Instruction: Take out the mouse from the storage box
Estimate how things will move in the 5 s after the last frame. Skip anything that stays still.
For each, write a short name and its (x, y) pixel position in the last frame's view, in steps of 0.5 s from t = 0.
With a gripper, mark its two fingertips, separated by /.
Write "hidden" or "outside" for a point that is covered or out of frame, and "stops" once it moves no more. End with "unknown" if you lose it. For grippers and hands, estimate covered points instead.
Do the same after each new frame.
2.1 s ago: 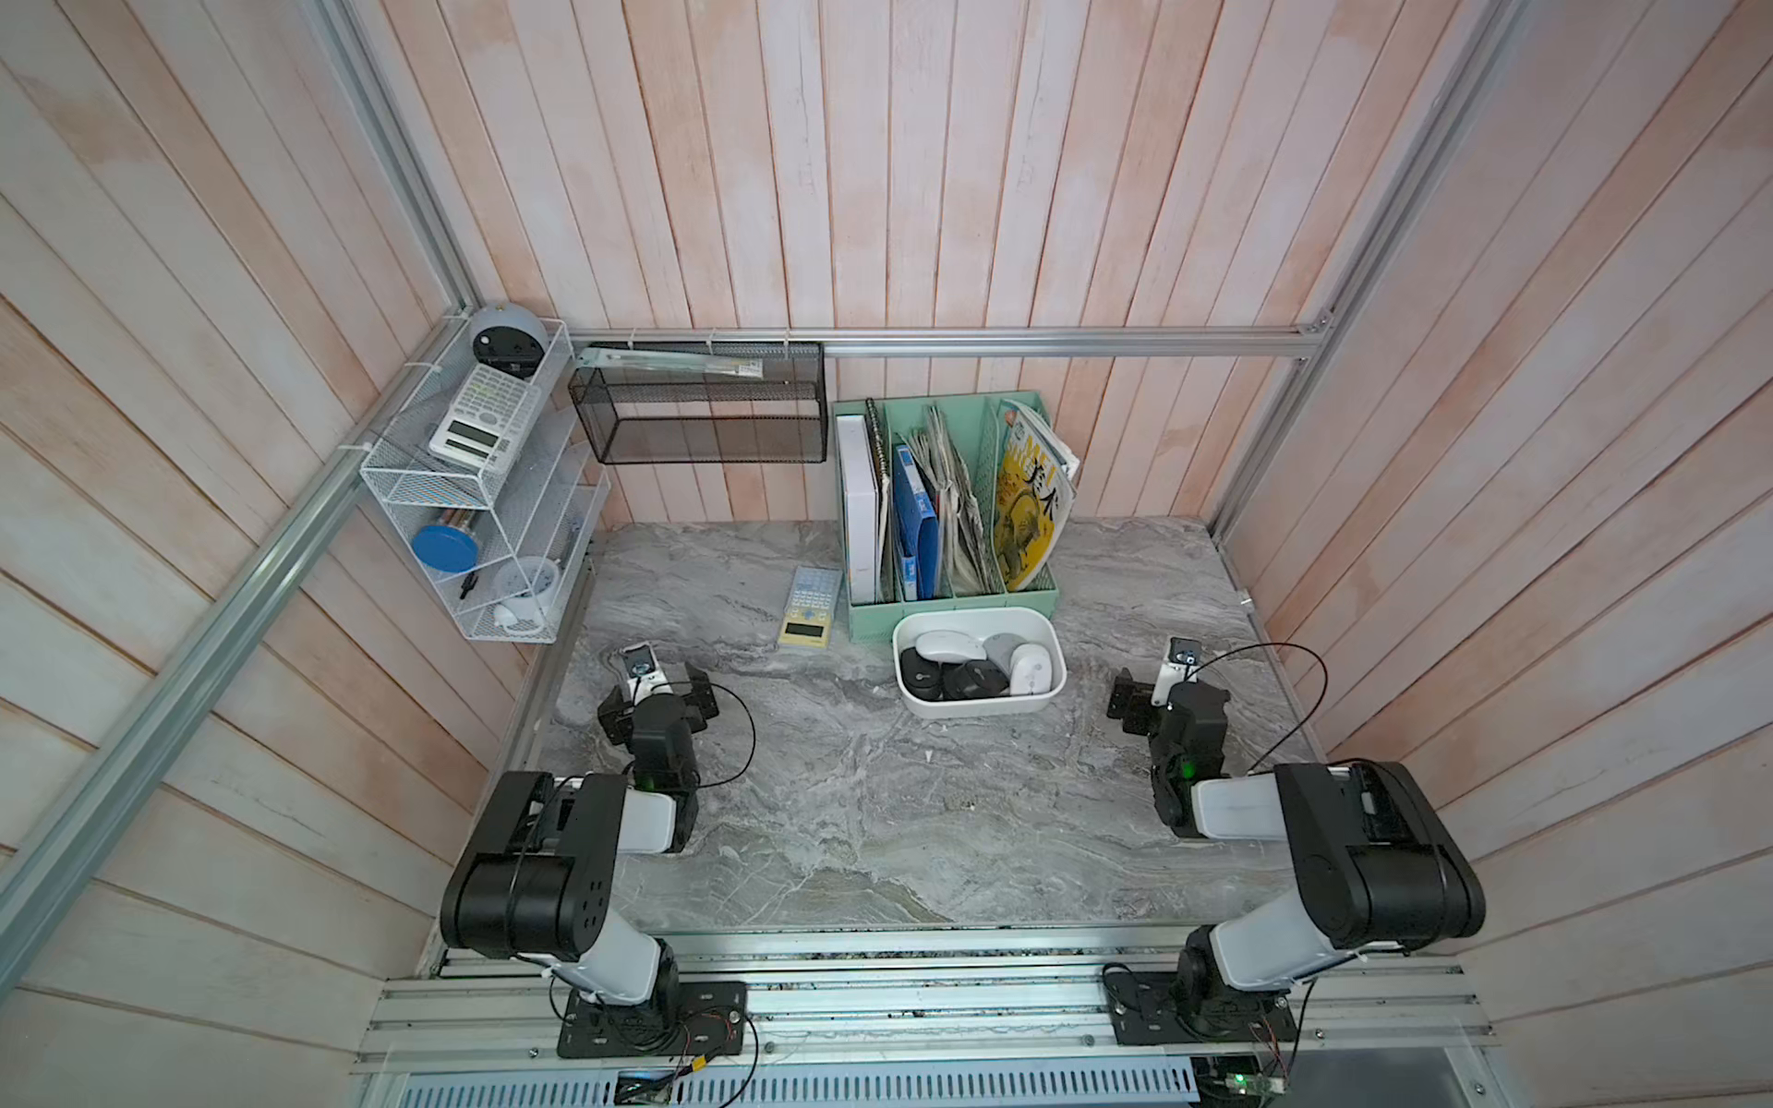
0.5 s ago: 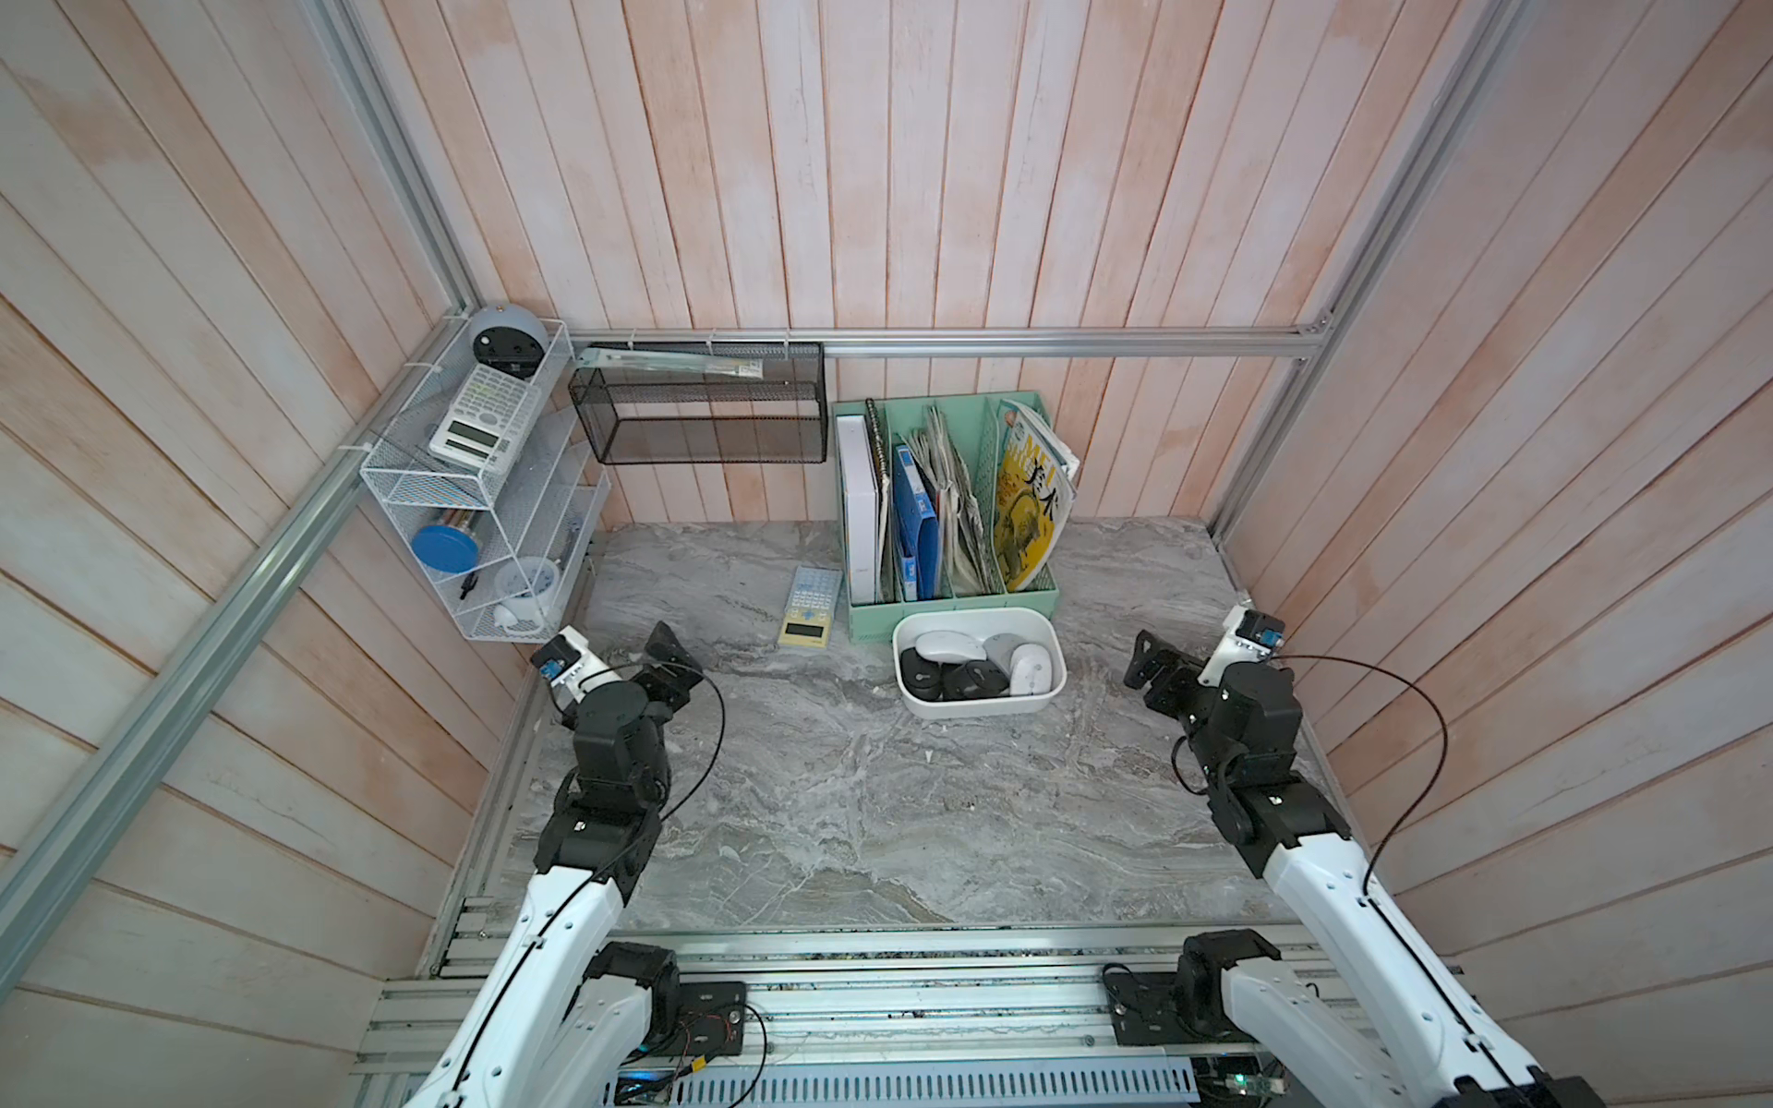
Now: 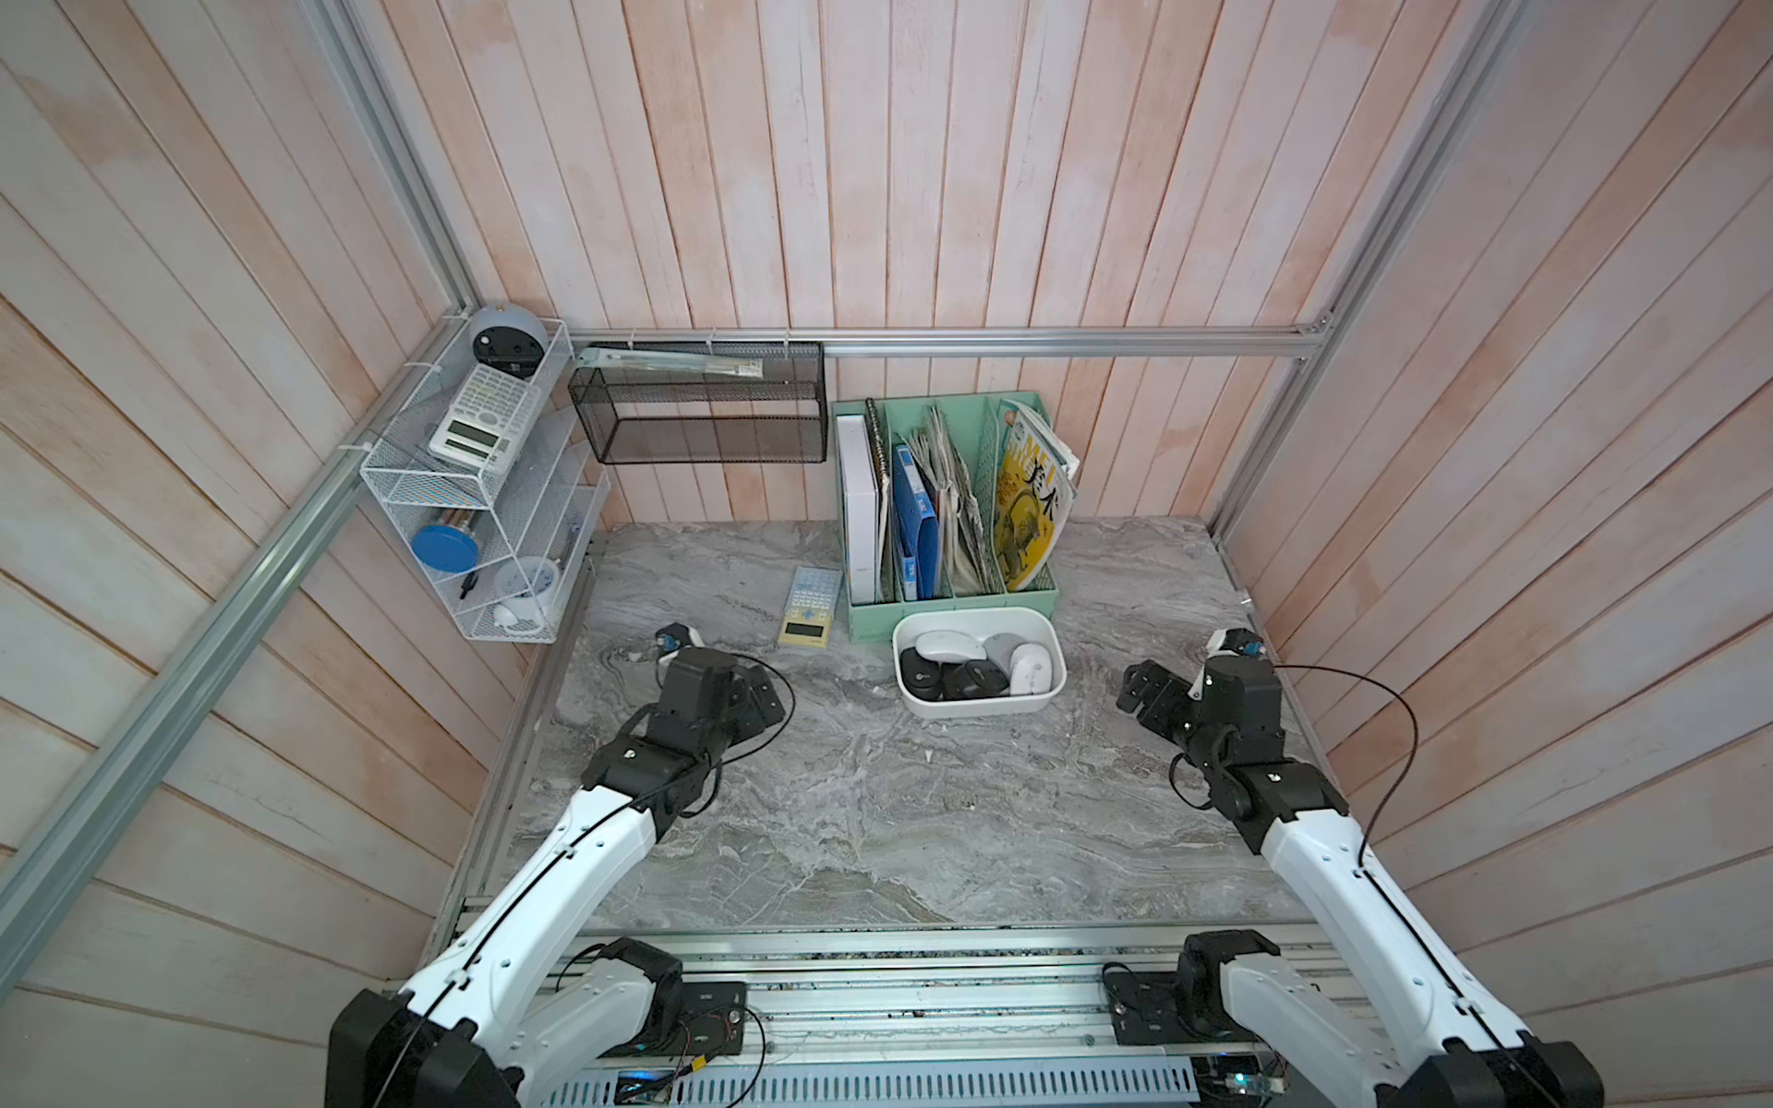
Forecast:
white storage box: (978, 662) (978, 662) (978, 662) (972, 671) (959, 694) (945, 717) (939, 729) stops
black mouse: (972, 679) (972, 679) (972, 679) (966, 689) (951, 714) (936, 740) hidden hidden hidden hidden hidden
white mouse: (950, 645) (950, 645) (950, 645) (945, 655) (931, 679) (917, 703) hidden hidden hidden hidden hidden
white mouse: (1031, 668) (1031, 668) (1031, 668) (1025, 678) (1011, 703) (997, 729) stops
grey mouse: (1008, 654) (1008, 654) (1008, 654) (1003, 663) (989, 685) (975, 709) stops
black mouse: (920, 673) (920, 673) (920, 673) (914, 683) (899, 708) (884, 735) hidden hidden hidden hidden hidden
black mouse: (958, 681) (958, 681) (958, 681) (952, 691) (937, 717) (923, 742) hidden hidden hidden hidden hidden
left gripper: (726, 676)/(779, 692) (868, 670)/(886, 699) (915, 658)/(927, 680) (913, 674)/(927, 691) (897, 697)/(911, 715) (881, 720)/(895, 740) (888, 731)/(905, 754) (908, 731)/(930, 759) (928, 731)/(956, 765) stops
right gripper: (1125, 676)/(1175, 681) (1074, 720)/(1088, 681) (1053, 732)/(1064, 691) (1049, 736)/(1060, 695) (1048, 741)/(1059, 700) (1043, 746)/(1054, 704) (1035, 754)/(1046, 709) (1038, 763)/(1048, 719) stops

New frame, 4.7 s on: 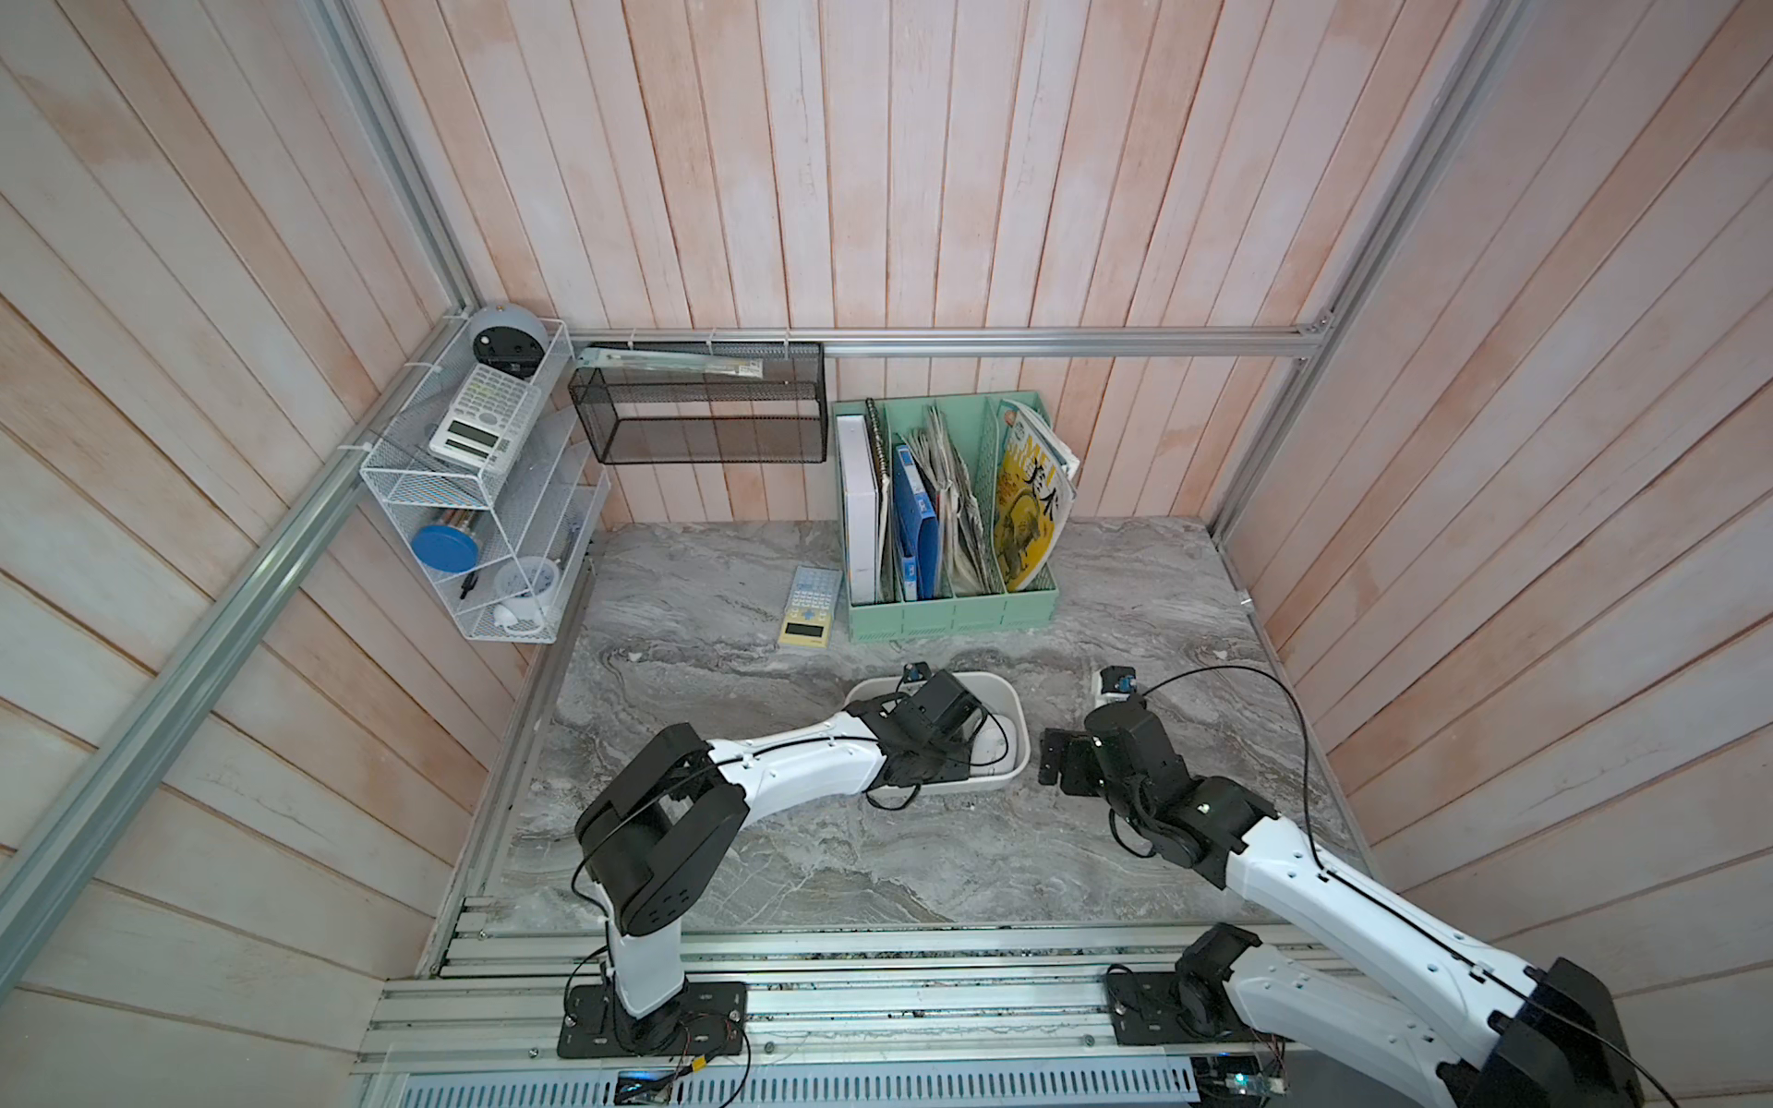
black mouse: hidden hidden hidden (887, 712) (812, 712) (812, 721) stops
left gripper: (928, 740)/(961, 767) (931, 740)/(961, 762) (921, 724)/(945, 752) (873, 695)/(895, 731) (792, 699)/(814, 734) (795, 707)/(812, 741) (792, 709)/(807, 746) (780, 707)/(793, 746) (749, 716)/(769, 753) (719, 742)/(749, 751) (705, 753)/(743, 746)
right gripper: (1042, 776)/(1050, 731) (1042, 776)/(1050, 731) (1040, 774)/(1048, 729) (1036, 770)/(1044, 726) (1028, 773)/(1038, 729) (1023, 775)/(1032, 729) (1016, 774)/(1023, 725) (1002, 768)/(1006, 717) (974, 759)/(965, 709) (965, 757)/(944, 713) (957, 754)/(930, 717)

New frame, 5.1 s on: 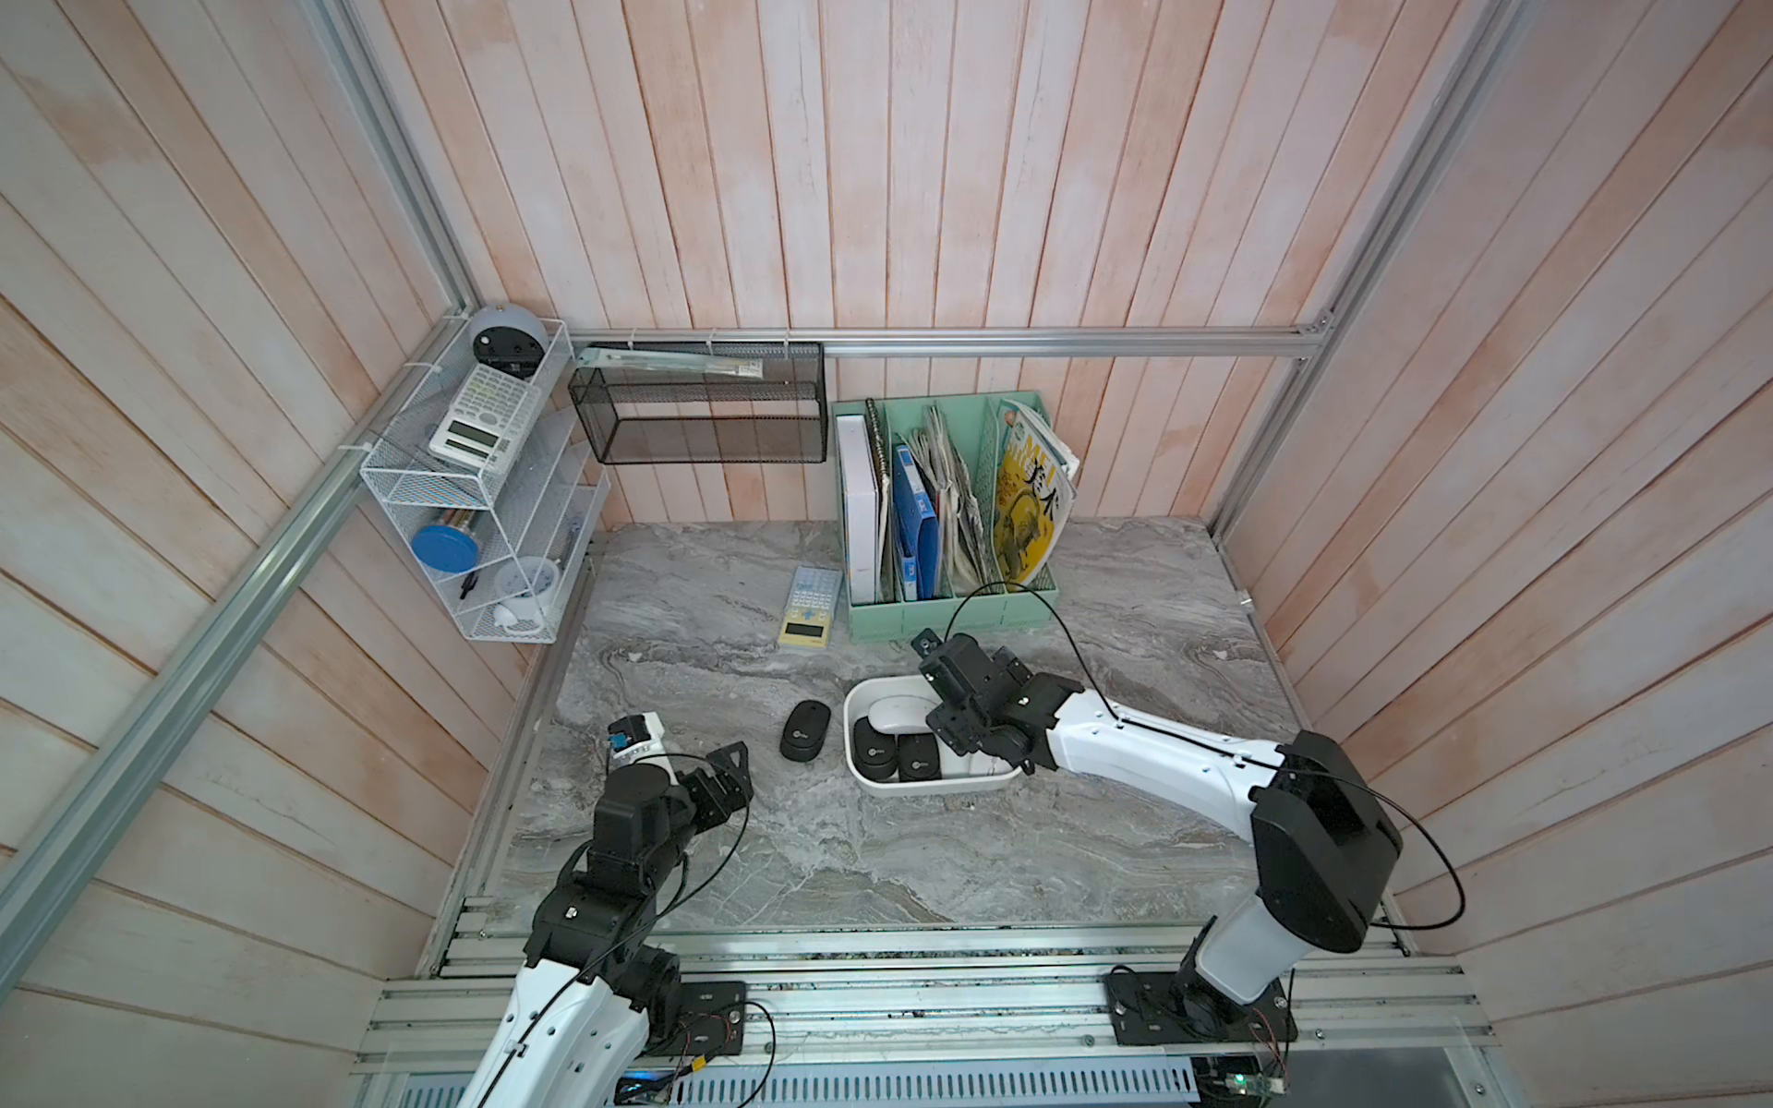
white mouse: (903, 715) (903, 715) hidden hidden hidden hidden hidden hidden (853, 837) stops
left gripper: (704, 753)/(743, 745) (701, 753)/(740, 742) (701, 753)/(740, 742) (701, 753)/(740, 742) (701, 753)/(740, 742) (701, 753)/(740, 742) (692, 754)/(735, 742) (656, 757)/(717, 740) (601, 773)/(676, 750) stops
right gripper: (956, 753)/(928, 717) (917, 773)/(886, 740) (905, 763)/(882, 730) (900, 756)/(878, 723) (901, 751)/(884, 720) (906, 749)/(890, 716) (916, 748)/(909, 715) (897, 762)/(926, 740) (850, 851)/(861, 818) (842, 856)/(853, 822) (837, 858)/(848, 817)

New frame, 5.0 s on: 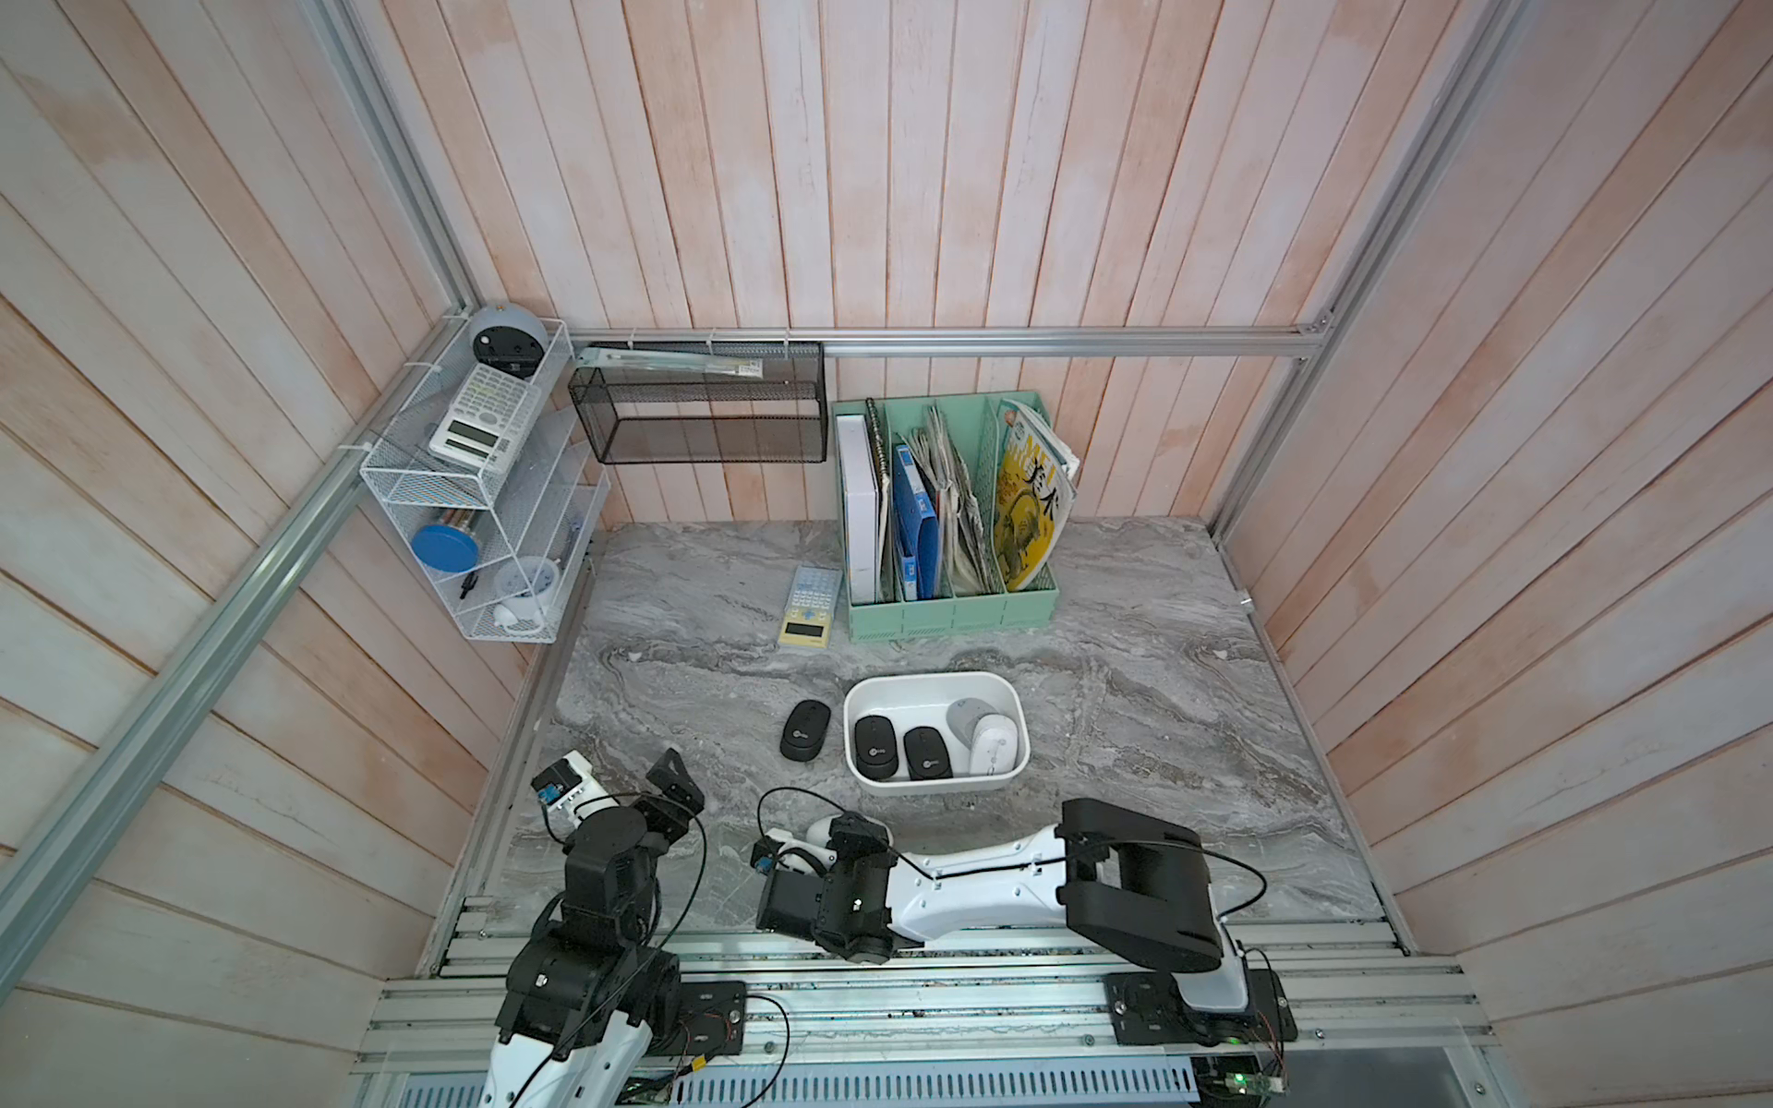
left gripper: (598, 773)/(673, 748) (598, 773)/(673, 748) (636, 763)/(696, 755) (755, 736)/(785, 766) (917, 722)/(937, 760) (979, 732)/(1008, 769) (994, 740)/(1031, 776) stops
right gripper: (837, 859)/(848, 817) (837, 852)/(849, 815) (882, 817)/(899, 786) (1020, 749)/(1049, 724) (1092, 785)/(1111, 744) stops

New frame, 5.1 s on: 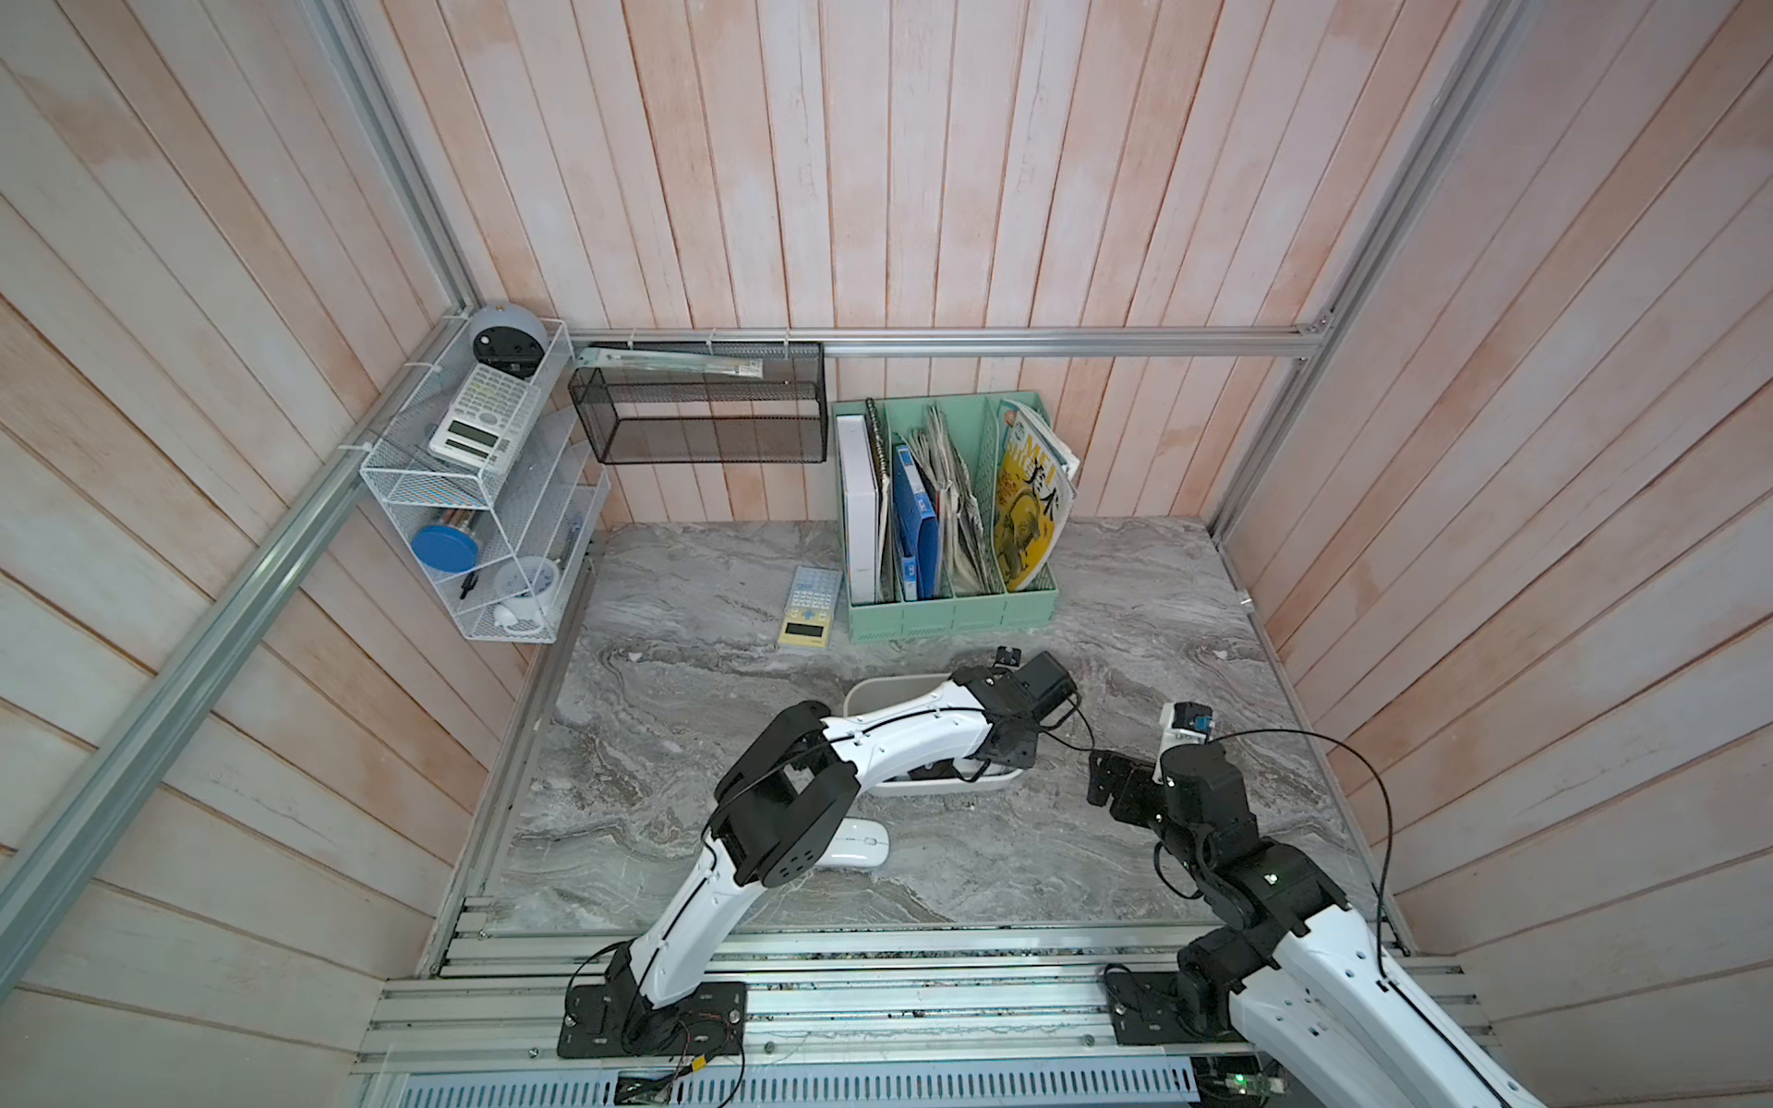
left gripper: (989, 737)/(1025, 765) (984, 740)/(1017, 765) (967, 726)/(1000, 748) (934, 789)/(972, 806) (917, 842)/(958, 853) (914, 846)/(957, 857) (909, 848)/(956, 859) (895, 834)/(942, 845) (842, 756)/(881, 751) (723, 755)/(775, 743) (707, 762)/(770, 748)
right gripper: (1089, 798)/(1100, 751) (1088, 798)/(1099, 751) (1086, 798)/(1094, 751) (1086, 798)/(1094, 751) (1086, 798)/(1094, 751) (1086, 798)/(1094, 751) (1086, 798)/(1094, 751) (1083, 798)/(1091, 751) (1064, 795)/(1061, 748) (981, 763)/(965, 714) (944, 752)/(919, 713)

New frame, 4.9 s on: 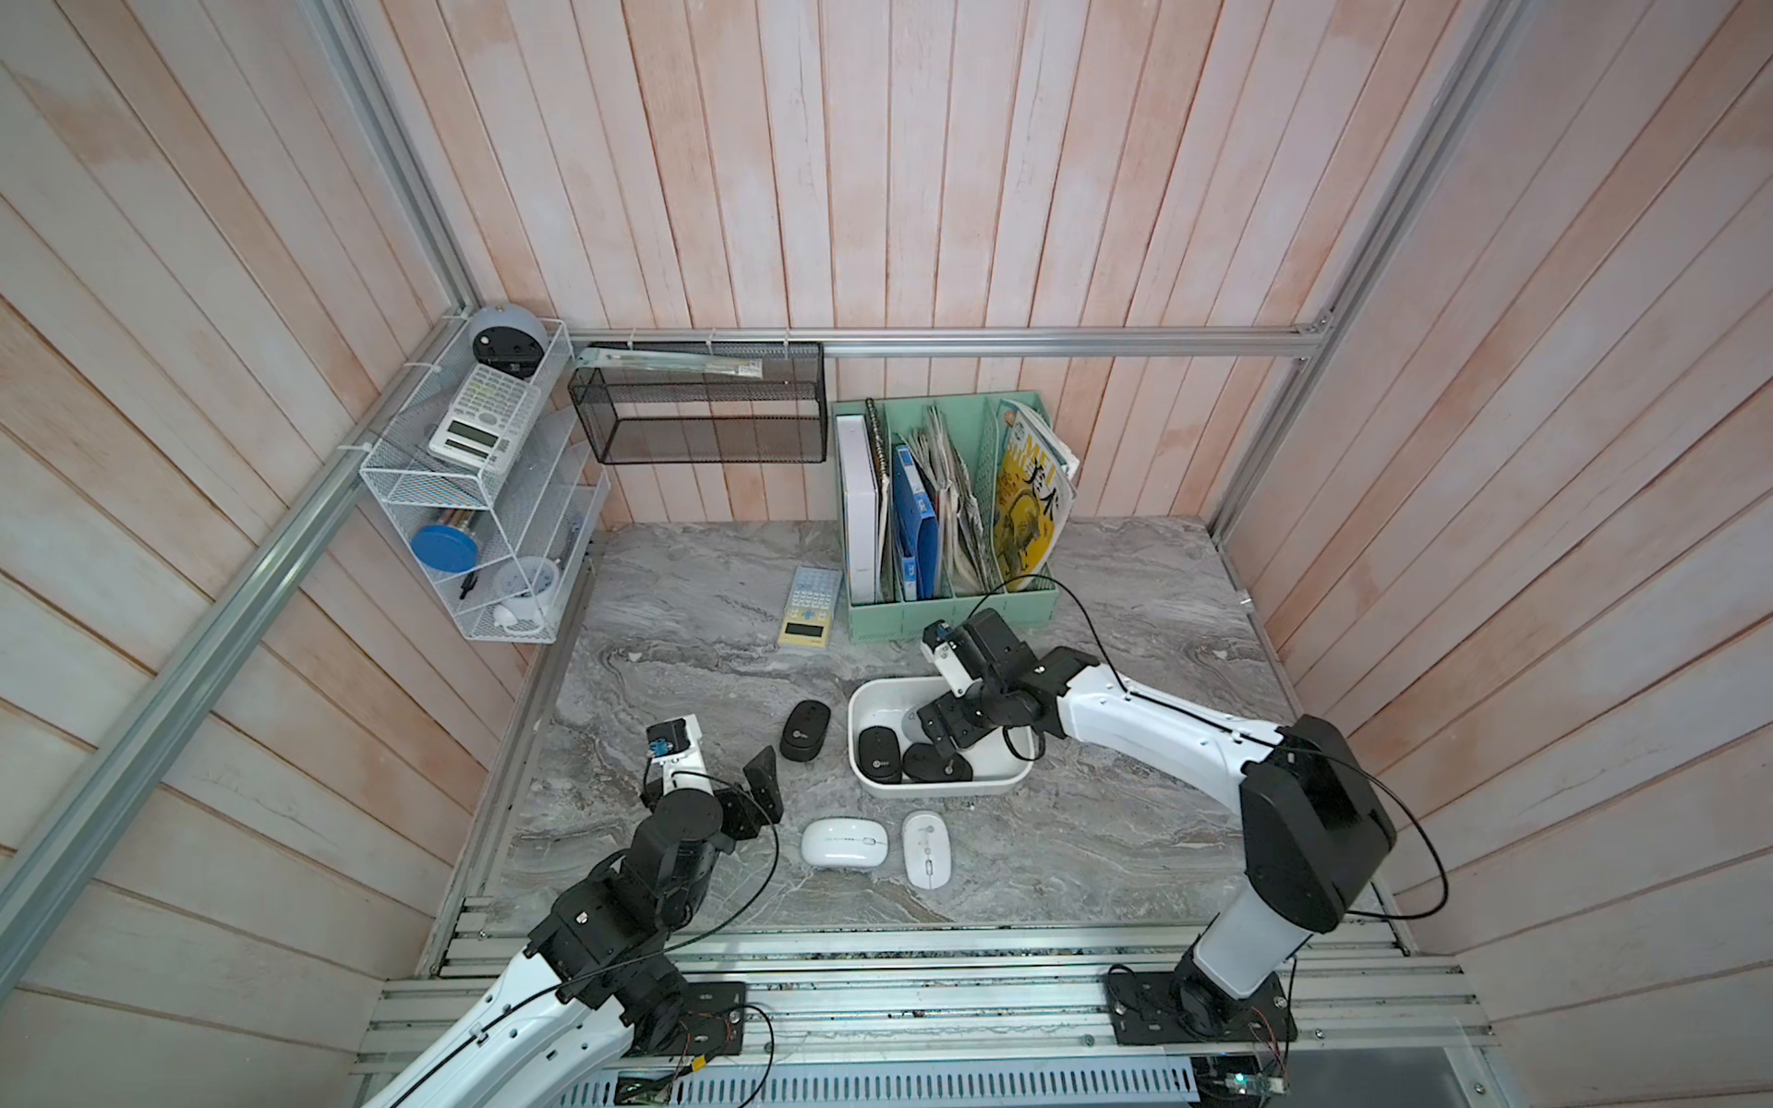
grey mouse: (939, 723) (939, 723) (939, 723) (944, 727) (946, 730) (949, 728) (967, 720) (986, 789) (1019, 867) hidden hidden
right gripper: (945, 751)/(920, 712) (940, 758)/(911, 723) (935, 755)/(904, 724) (942, 758)/(912, 727) (946, 759)/(917, 729) (949, 756)/(921, 725) (964, 751)/(936, 715) (978, 825)/(953, 781) (1011, 909)/(989, 859) (1018, 907)/(1005, 858) (1004, 890)/(993, 843)

